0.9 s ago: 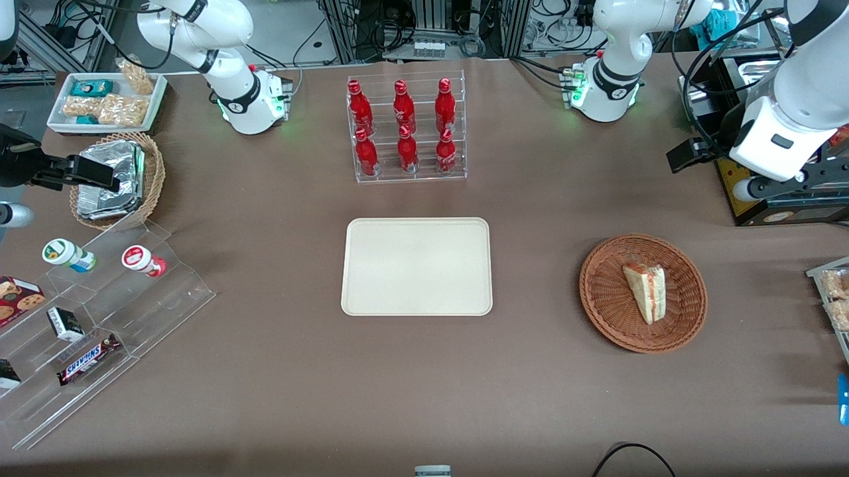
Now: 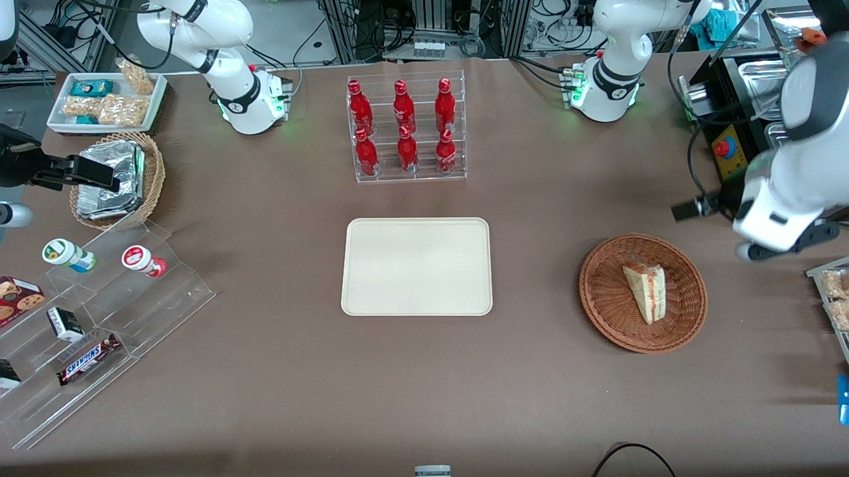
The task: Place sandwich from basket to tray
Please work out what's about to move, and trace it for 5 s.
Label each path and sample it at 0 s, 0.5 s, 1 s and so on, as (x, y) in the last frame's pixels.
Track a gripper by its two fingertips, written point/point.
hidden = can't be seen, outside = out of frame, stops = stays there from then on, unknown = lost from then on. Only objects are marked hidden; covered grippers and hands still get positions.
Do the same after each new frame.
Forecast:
triangular sandwich: (646, 290) (646, 290) (646, 290) (646, 290) (646, 290) (646, 290) (642, 292) (579, 284) (514, 274) (461, 265) (417, 258)
gripper: (676, 214)/(723, 199) (650, 262)/(686, 248) (648, 277)/(679, 262) (646, 283)/(676, 266) (636, 285)/(664, 269) (634, 282)/(653, 271) (641, 280)/(646, 277) (583, 271)/(590, 269) (480, 238)/(487, 238) (432, 239)/(440, 238) (409, 242)/(423, 240)

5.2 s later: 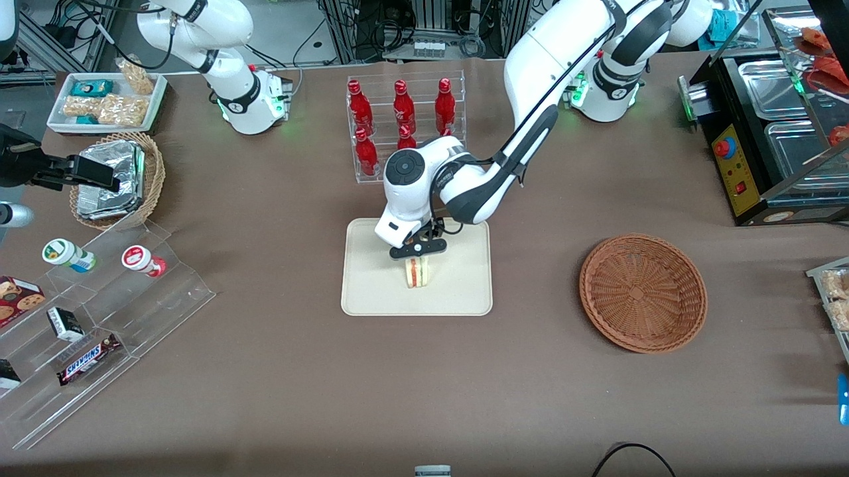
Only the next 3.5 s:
gripper: (404, 246)/(427, 242) (403, 252)/(437, 244) (454, 253)/(494, 241) (578, 221)/(625, 209) (665, 190)/(717, 181) (670, 196)/(724, 184) (680, 192)/(731, 182) (663, 200)/(713, 191)

